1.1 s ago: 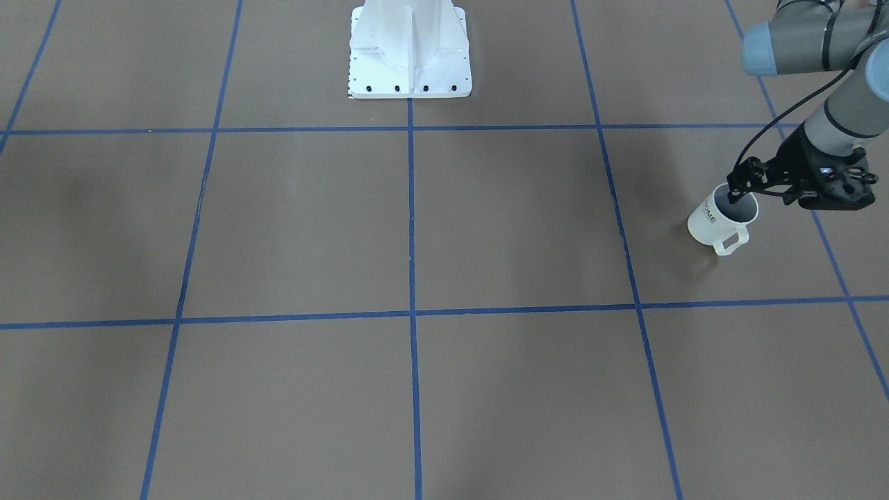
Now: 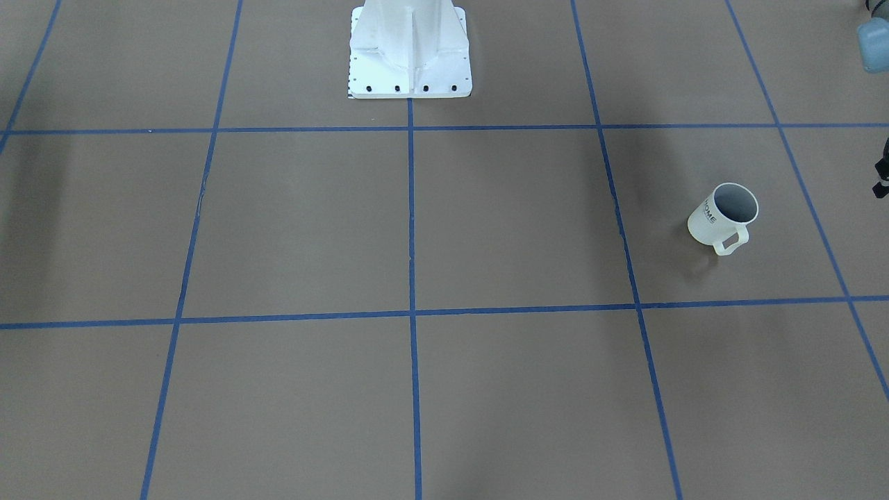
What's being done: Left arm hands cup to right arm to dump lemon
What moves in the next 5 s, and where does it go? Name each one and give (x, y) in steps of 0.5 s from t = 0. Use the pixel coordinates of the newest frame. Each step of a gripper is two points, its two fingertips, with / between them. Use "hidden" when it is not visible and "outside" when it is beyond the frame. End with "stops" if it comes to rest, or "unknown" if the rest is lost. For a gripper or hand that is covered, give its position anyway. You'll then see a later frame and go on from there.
robot's left gripper: outside/(876, 194) outside/(882, 201) outside outside outside outside outside outside stops

